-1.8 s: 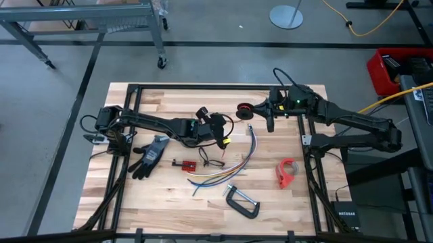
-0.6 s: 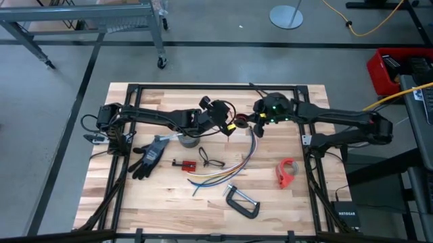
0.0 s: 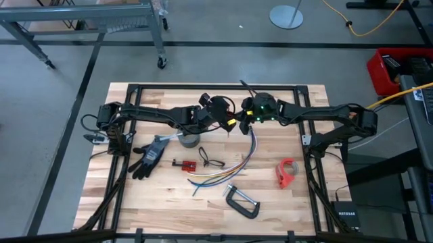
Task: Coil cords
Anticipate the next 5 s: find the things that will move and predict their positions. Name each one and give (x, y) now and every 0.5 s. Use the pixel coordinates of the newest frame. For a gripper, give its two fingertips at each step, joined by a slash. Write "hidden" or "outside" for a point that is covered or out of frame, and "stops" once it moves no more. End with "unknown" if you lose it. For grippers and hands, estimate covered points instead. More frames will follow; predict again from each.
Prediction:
black spool of red wire: (229, 117) (225, 113) (223, 112) (221, 111) (220, 111) (219, 111) stops
robot's left gripper: (229, 105)/(229, 105) (232, 108)/(232, 108) (233, 108)/(233, 108) (233, 114)/(233, 114) (227, 112)/(227, 112) (227, 109)/(227, 109) (227, 107)/(227, 107) (229, 108)/(229, 108) (232, 113)/(232, 113) stops
robot's right gripper: (232, 117)/(232, 117) (229, 106)/(229, 106) (228, 100)/(228, 100) (226, 106)/(226, 106) (225, 107)/(225, 107) (224, 107)/(224, 107) (223, 109)/(223, 109) (223, 107)/(223, 107) stops

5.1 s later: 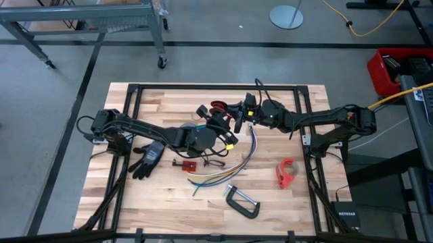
black spool of red wire: (219, 108) (219, 105) (219, 102) (219, 101) (220, 102) (220, 104) (221, 107) (221, 109) (221, 113) (221, 116) (222, 117)
robot's left gripper: (230, 113)/(232, 115) (231, 115)/(234, 119) (230, 122)/(233, 126) (230, 124)/(232, 127) (228, 127)/(229, 128) (221, 133)/(226, 140) (216, 130)/(222, 136) (223, 134)/(229, 139) (229, 136)/(234, 142) (230, 140)/(234, 146) (236, 145)/(240, 151)
robot's right gripper: (223, 104)/(223, 104) (223, 103)/(223, 102) (223, 100)/(223, 100) (223, 99)/(223, 99) (223, 100)/(223, 100) (223, 105)/(223, 105) (224, 106)/(224, 105) (224, 107)/(224, 107) (224, 109)/(224, 108) (223, 113)/(223, 113) (223, 114)/(223, 114)

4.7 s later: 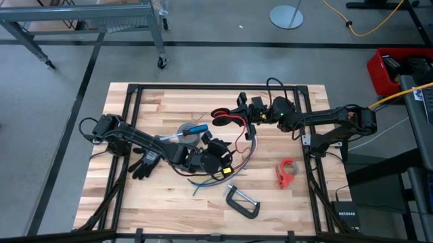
black spool of red wire: (221, 117) (222, 118) (222, 119) (223, 121) (223, 124) (222, 128) (219, 132) (220, 131) (220, 126) (218, 120) (217, 115)
robot's left gripper: (231, 143)/(235, 150) (237, 144)/(240, 150) (235, 146)/(235, 146) (228, 139)/(228, 139) (221, 135)/(221, 135) (209, 144)/(209, 144) (201, 139)/(201, 139) (199, 132)/(199, 132) (217, 127)/(217, 127) (231, 125)/(231, 125) (228, 129)/(228, 129)
robot's right gripper: (223, 113)/(223, 113) (223, 114)/(223, 114) (224, 113)/(224, 113) (224, 116)/(224, 116) (225, 122)/(225, 122) (223, 124)/(223, 124) (221, 131)/(221, 131) (224, 134)/(224, 134) (226, 118)/(226, 118) (224, 111)/(224, 111) (222, 107)/(222, 107)

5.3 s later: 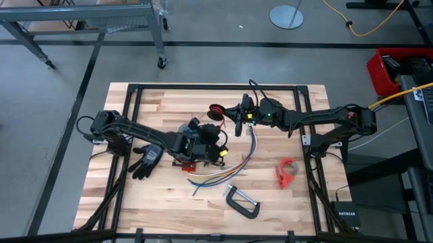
black spool of red wire: (216, 112) (216, 121) (217, 130) (219, 125) (224, 117) (227, 115) (227, 118) (229, 128) (229, 130) (228, 129) (227, 124)
robot's left gripper: (219, 127)/(219, 127) (216, 122)/(216, 122) (214, 127)/(215, 129) (212, 132)/(216, 137) (202, 139)/(205, 143) (206, 140)/(209, 142) (218, 142)/(221, 145) (230, 148)/(232, 151) (231, 145)/(233, 148) (234, 153)/(235, 156) (235, 150)/(236, 153)
robot's right gripper: (221, 110)/(221, 110) (220, 118)/(219, 118) (220, 127)/(220, 127) (221, 126)/(221, 126) (226, 112)/(226, 112) (230, 112)/(230, 112) (229, 114)/(229, 114) (230, 124)/(230, 124) (230, 125)/(230, 125) (230, 124)/(230, 124) (229, 119)/(229, 119)

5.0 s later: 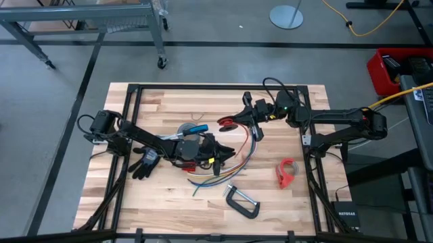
black spool of red wire: (227, 124) (227, 123) (227, 121) (227, 120) (227, 120) (228, 132) (229, 139) stops
robot's left gripper: (235, 150)/(236, 153) (235, 148)/(236, 151) (236, 150)/(237, 153) (236, 152)/(237, 155) (235, 153)/(235, 153) (231, 151)/(231, 151) (221, 152)/(221, 152) (212, 149)/(212, 149) (214, 141)/(214, 141) (217, 141)/(217, 141) (211, 139)/(211, 139)
robot's right gripper: (229, 119)/(229, 119) (229, 118)/(229, 118) (229, 117)/(229, 117) (229, 115)/(229, 115) (229, 115)/(229, 115) (228, 128)/(228, 128) (233, 137)/(233, 137) (234, 134)/(234, 134) (236, 131)/(236, 131) (234, 128)/(234, 128) (231, 133)/(231, 133)

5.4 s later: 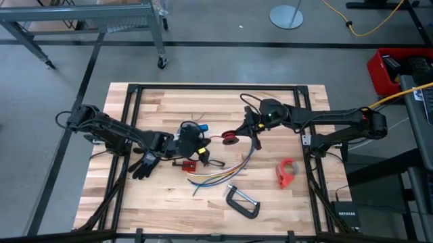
black spool of red wire: (230, 138) (233, 130) (229, 124) (216, 118) (207, 111) (207, 112) (209, 117) (211, 125) (215, 131) (217, 133) (219, 134)
robot's left gripper: (211, 140)/(211, 140) (214, 139)/(214, 139) (222, 123)/(222, 123) (223, 119)/(223, 119) (225, 123)/(225, 123) (220, 128)/(220, 128) (215, 122)/(215, 122) (212, 127)/(212, 127) (211, 136)/(211, 136) (211, 138)/(211, 138) (210, 141)/(210, 141)
robot's right gripper: (233, 134)/(233, 134) (238, 127)/(238, 127) (234, 121)/(234, 121) (220, 117)/(220, 117) (210, 109)/(210, 109) (211, 107)/(211, 107) (211, 112)/(211, 112) (213, 122)/(213, 122) (219, 131)/(219, 131) (220, 133)/(220, 133) (222, 134)/(222, 134)

